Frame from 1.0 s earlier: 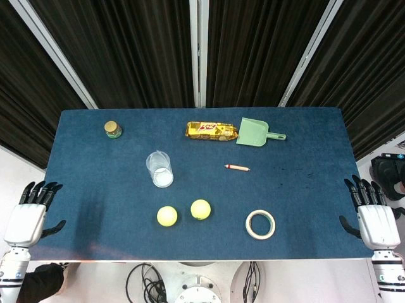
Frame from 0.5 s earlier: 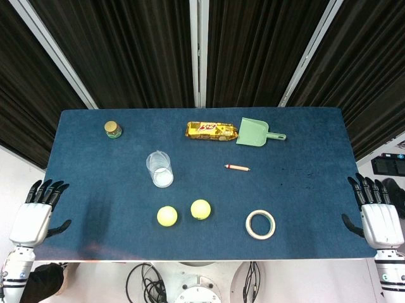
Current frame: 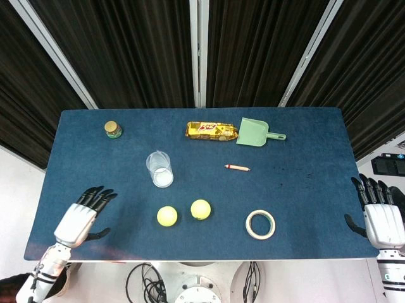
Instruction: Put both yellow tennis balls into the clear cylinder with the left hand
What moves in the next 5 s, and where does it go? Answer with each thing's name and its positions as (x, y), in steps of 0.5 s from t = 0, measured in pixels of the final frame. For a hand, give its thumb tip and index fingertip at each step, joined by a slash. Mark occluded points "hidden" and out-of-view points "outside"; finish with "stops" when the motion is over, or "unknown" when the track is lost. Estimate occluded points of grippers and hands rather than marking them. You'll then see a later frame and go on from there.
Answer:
yellow tennis ball: (167, 216) (167, 216) (167, 216) (165, 217) (165, 211) (157, 177) (160, 162) (162, 155) (163, 169) (162, 174) (162, 174)
left robot hand: (109, 229)/(117, 194) (146, 234)/(160, 201) (161, 235)/(177, 204) (163, 230)/(173, 210) (162, 224)/(173, 203) (158, 190)/(163, 167) (162, 175)/(166, 153) (161, 170)/(169, 138) (166, 182)/(178, 150) (178, 213)/(195, 188) (188, 223)/(206, 200)
right robot hand: (346, 215)/(352, 177) (347, 213)/(354, 177) (348, 213)/(356, 176) (351, 212)/(359, 176) stops

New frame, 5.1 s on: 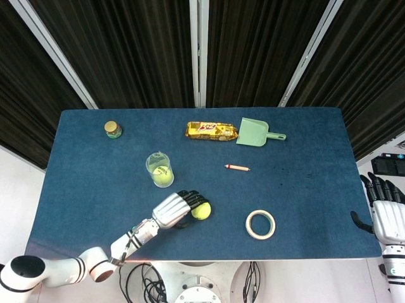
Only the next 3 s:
yellow tennis ball: (201, 210) (201, 207) (201, 203) (175, 170) (159, 160) (156, 168) (158, 169)
left robot hand: (189, 224)/(208, 201) (195, 220)/(211, 200) (197, 215)/(210, 198) (175, 183)/(184, 162) (160, 171)/(166, 151) (158, 170)/(170, 138) (139, 177)/(150, 142)

